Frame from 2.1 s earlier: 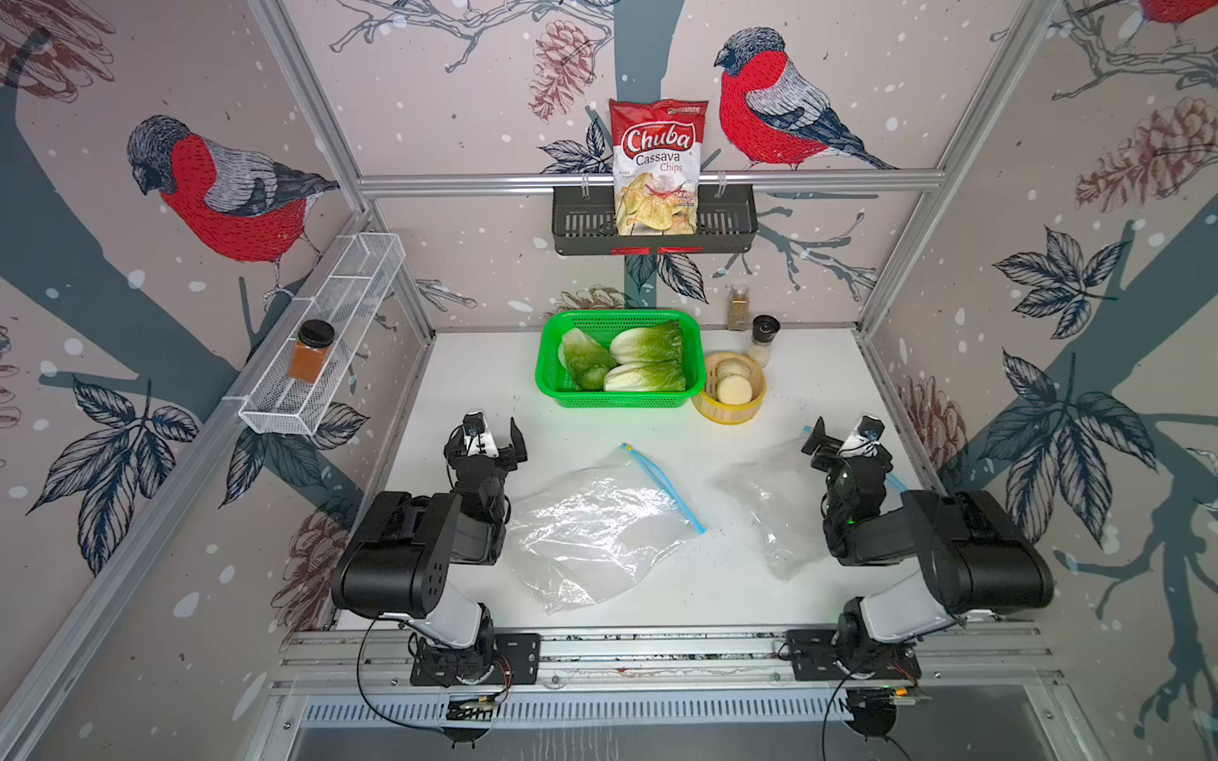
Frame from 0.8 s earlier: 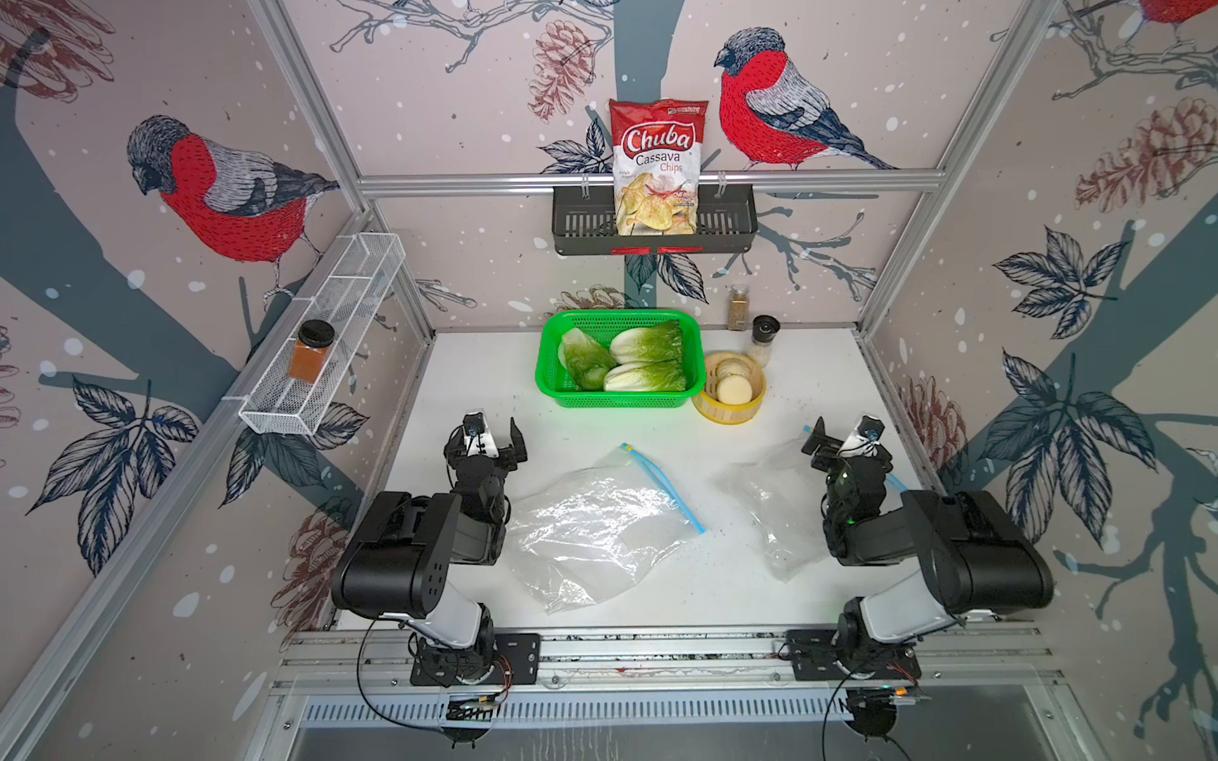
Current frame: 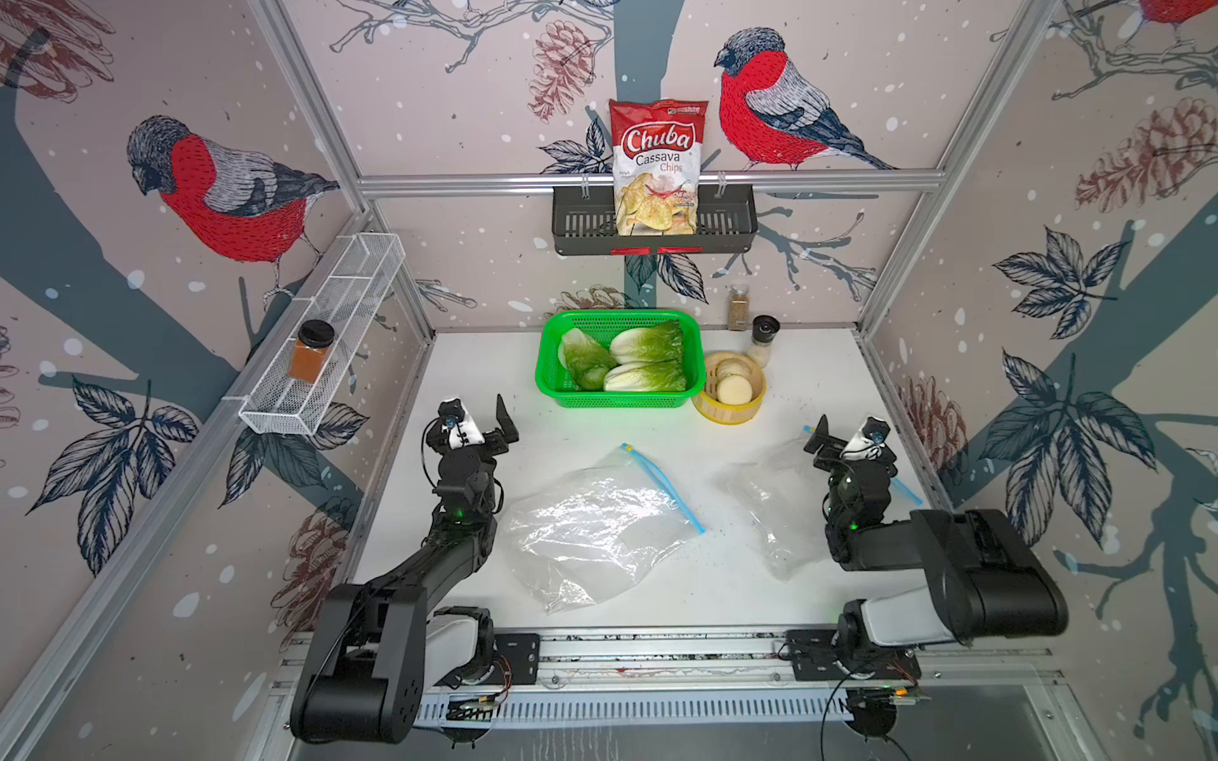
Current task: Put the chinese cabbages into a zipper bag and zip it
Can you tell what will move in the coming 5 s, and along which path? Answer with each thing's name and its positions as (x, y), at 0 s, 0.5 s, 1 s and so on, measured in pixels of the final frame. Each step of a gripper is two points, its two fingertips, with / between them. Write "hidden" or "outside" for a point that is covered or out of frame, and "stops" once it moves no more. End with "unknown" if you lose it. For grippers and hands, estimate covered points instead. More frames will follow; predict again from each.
clear zipper bag with blue zip: (596, 527) (596, 527) (596, 527) (596, 527) (594, 526) (588, 522) (586, 521) (582, 521) (580, 521) (576, 516) (564, 483)
robot's left gripper: (448, 410)/(498, 398) (451, 420)/(492, 398) (504, 439)/(541, 417) (544, 496)/(583, 477) (535, 509)/(575, 489) (525, 477)/(566, 460) (530, 451)/(572, 437) (538, 487)/(577, 472) (541, 495)/(579, 478) (542, 484)/(579, 468) (545, 427)/(584, 415)
robot's right gripper: (825, 418)/(874, 435) (860, 397)/(900, 427) (730, 389)/(772, 402) (665, 431)/(706, 436) (656, 442)/(695, 448) (661, 454)/(697, 464) (667, 484)/(693, 491) (657, 508)/(674, 514) (652, 520)/(661, 525) (649, 508)/(650, 509) (627, 451)/(627, 452)

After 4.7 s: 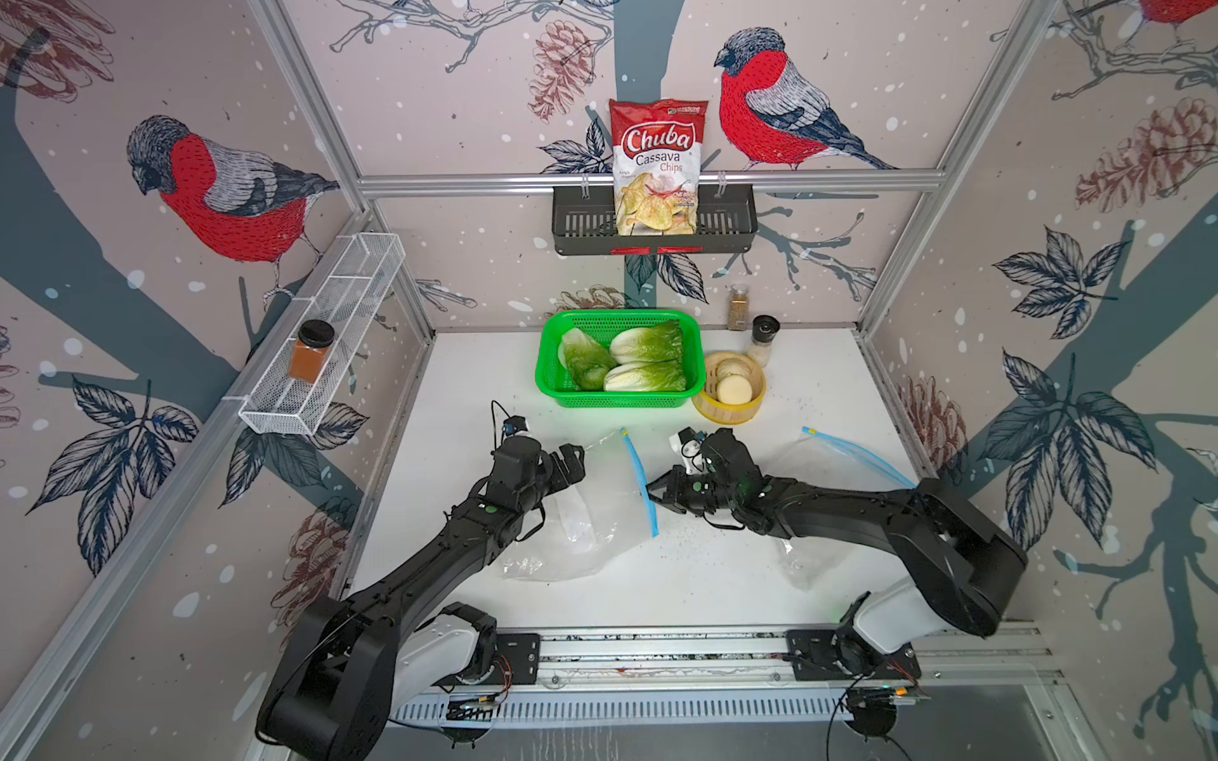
clear zipper bag with blue zip: (573, 510) (559, 469) (552, 447) (552, 447) (552, 448) (552, 449) (551, 448) (549, 445) (546, 446) stops
robot's left gripper: (542, 466)/(581, 451) (548, 415)/(589, 405) (573, 418)/(609, 414) (576, 416)/(601, 414) (577, 414)/(587, 413) (575, 401)/(592, 400) (585, 406)/(593, 406) (583, 405)/(584, 405) (561, 407)/(562, 407) (560, 412)/(561, 412) (559, 393)/(560, 393)
robot's right gripper: (642, 492)/(643, 493) (619, 439)/(619, 439) (605, 428)/(606, 428) (602, 428)/(603, 428) (607, 429)/(609, 429) (601, 431)/(602, 431) (599, 427)/(600, 427) (601, 426)/(611, 425) (609, 429)/(626, 429) (599, 412)/(625, 410) (597, 410)/(625, 409)

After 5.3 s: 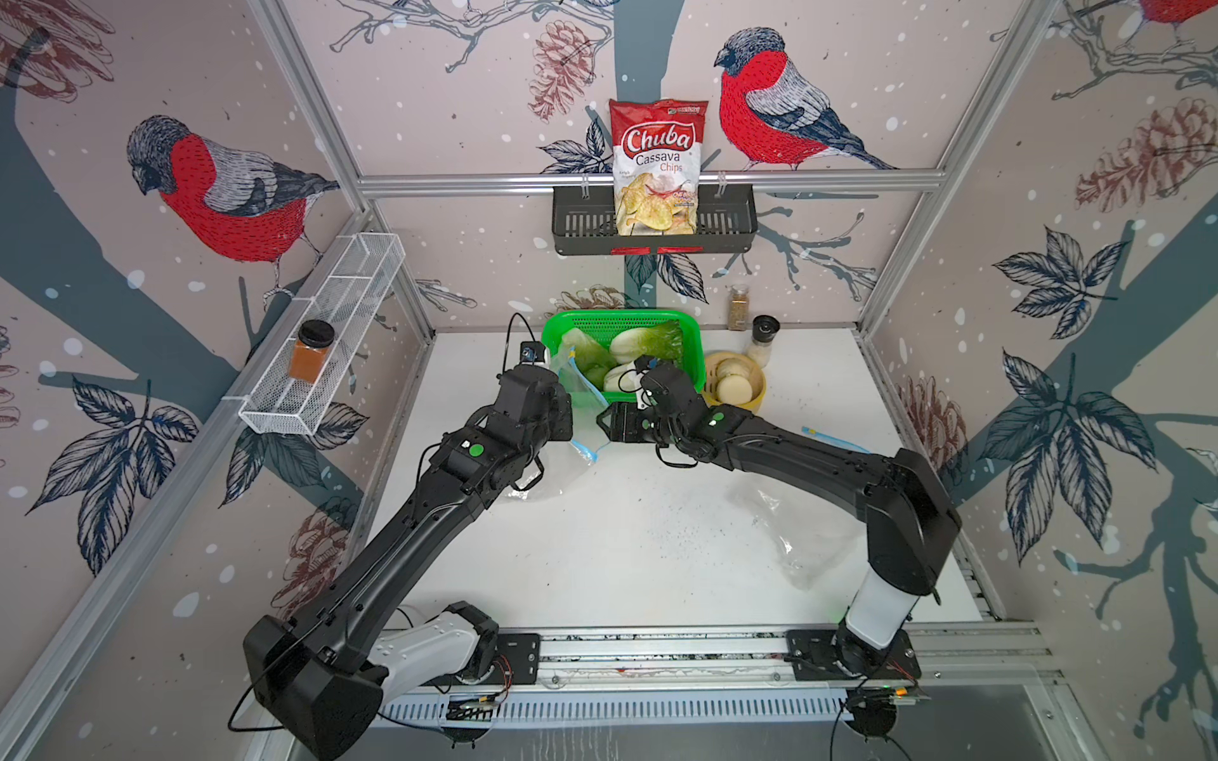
clear zipper bag with blue zip: (542, 436) (542, 440) (532, 450) (537, 455) stops
robot's right gripper: (598, 419)/(624, 420) (605, 416)/(632, 418) (609, 391)/(640, 390) (667, 359)/(699, 368) (656, 362)/(687, 371) (630, 377)/(662, 383) (643, 387)/(674, 397) (629, 383)/(653, 392) (629, 386)/(649, 395) (635, 390)/(643, 393) (641, 376)/(642, 376)

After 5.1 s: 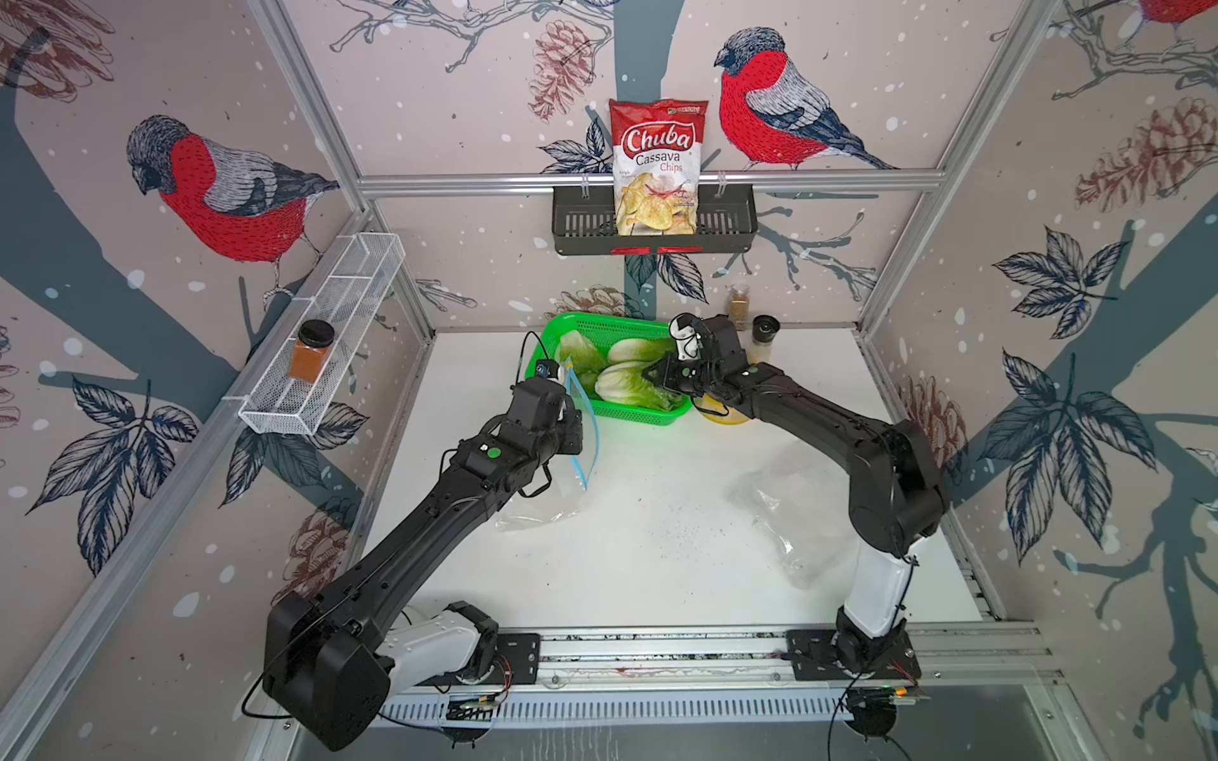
chinese cabbage: (636, 384) (654, 389) (653, 401) (641, 415) (632, 427) (632, 439) (628, 443) (632, 429) (630, 437) stops
robot's left gripper: (568, 418)/(569, 418) (578, 421)/(579, 421) (591, 418)/(592, 418) (590, 414)/(591, 414) (586, 405)/(587, 405) (593, 408)/(594, 408) (596, 411)/(597, 412) stops
robot's right gripper: (642, 374)/(643, 374) (660, 366)/(661, 366) (665, 378)/(666, 378) (641, 396)/(642, 396) (632, 416)/(633, 416) (641, 434)/(641, 434) (633, 439)/(633, 438) (639, 420)/(640, 419) (623, 435)/(624, 434) (627, 455)/(628, 454) (634, 425)/(634, 424)

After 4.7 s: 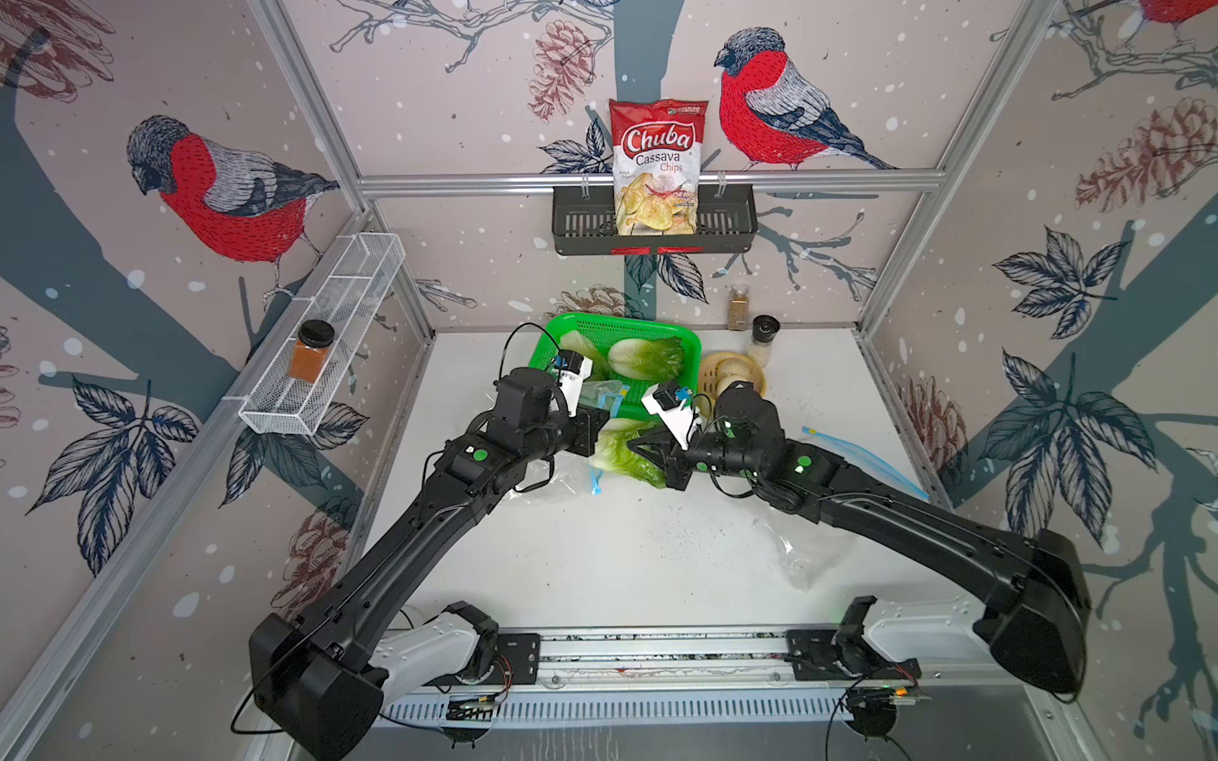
clear zipper bag with blue zip: (540, 439) (550, 451) (542, 438) (544, 445) (547, 447) (541, 440) (535, 444) (536, 487) (538, 486) (528, 471) (518, 455)
chinese cabbage: (626, 449) (636, 443) (633, 451) (633, 445) (638, 437) (633, 445) (625, 462) (620, 488) (626, 484) (622, 479) (619, 474)
robot's left gripper: (607, 415)/(608, 415) (603, 414)/(604, 414) (610, 412)/(611, 412) (605, 413)/(605, 413) (595, 404)/(596, 404) (602, 402)/(603, 403) (600, 426)/(602, 426) (585, 449)/(591, 449) (598, 448)/(599, 448) (607, 427)/(608, 427) (602, 422)/(603, 422)
robot's right gripper: (629, 444)/(630, 443) (628, 428)/(629, 427) (619, 454)/(619, 453) (630, 435)/(630, 434) (635, 416)/(635, 415) (615, 425)/(615, 424) (616, 445)/(616, 445) (608, 465)/(608, 464) (619, 446)/(619, 446) (621, 439)/(621, 439) (636, 418)/(636, 419)

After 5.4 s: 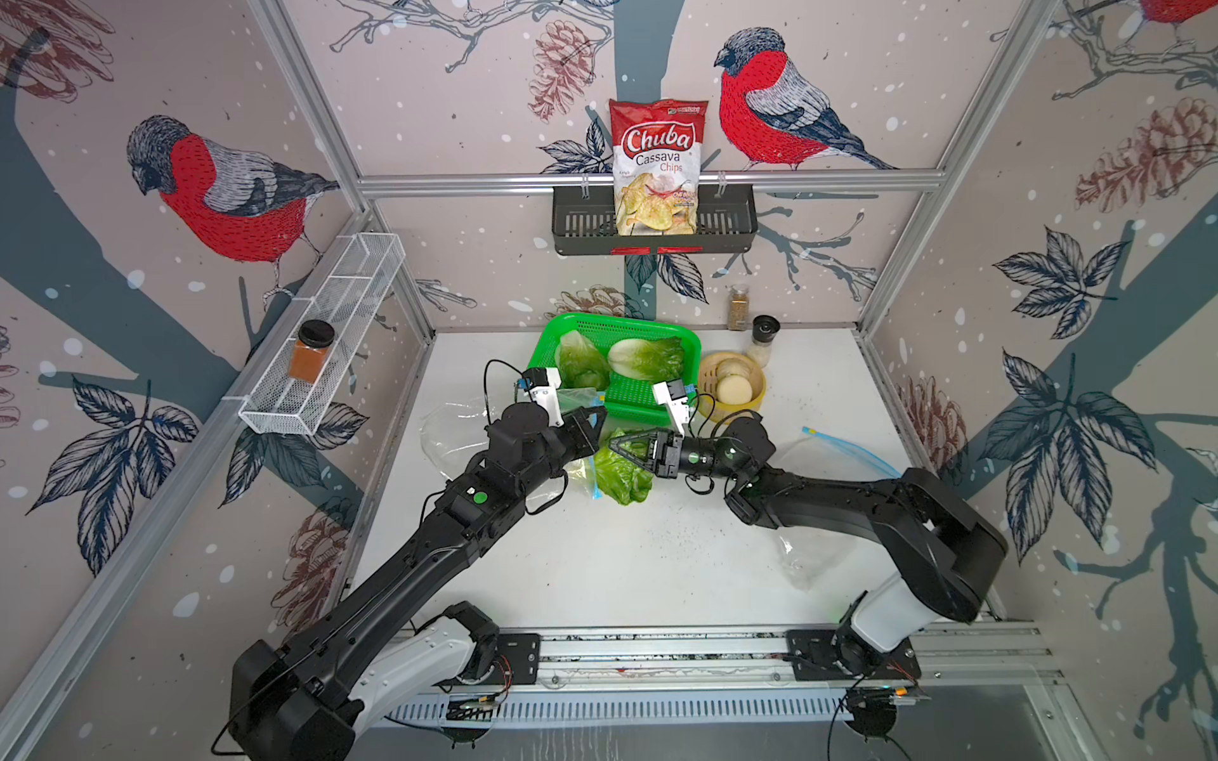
clear zipper bag with blue zip: (510, 443) (520, 435) (526, 454) (544, 507) (536, 511) (531, 512) (526, 515) (523, 517) (534, 487) (545, 452) (546, 434)
chinese cabbage: (617, 470) (625, 467) (620, 474) (617, 482) (610, 492) (605, 487) (601, 488) (599, 488) (608, 480) (617, 470) (620, 455)
robot's left gripper: (604, 411)/(605, 411) (617, 408)/(618, 407) (615, 423)/(615, 423) (606, 454)/(607, 454) (600, 452)/(601, 452) (589, 448)/(590, 447) (579, 450)/(584, 449) (580, 451)/(581, 451) (588, 437)/(589, 437) (630, 420)/(631, 420) (628, 408)/(629, 408)
robot's right gripper: (610, 442)/(610, 442) (626, 449)/(626, 449) (611, 441)/(611, 440) (609, 462)/(617, 462) (608, 476)/(631, 478) (612, 481)/(637, 488) (611, 467)/(633, 477) (601, 467)/(614, 473) (615, 465)/(615, 465) (620, 464)/(621, 463) (614, 448)/(615, 447)

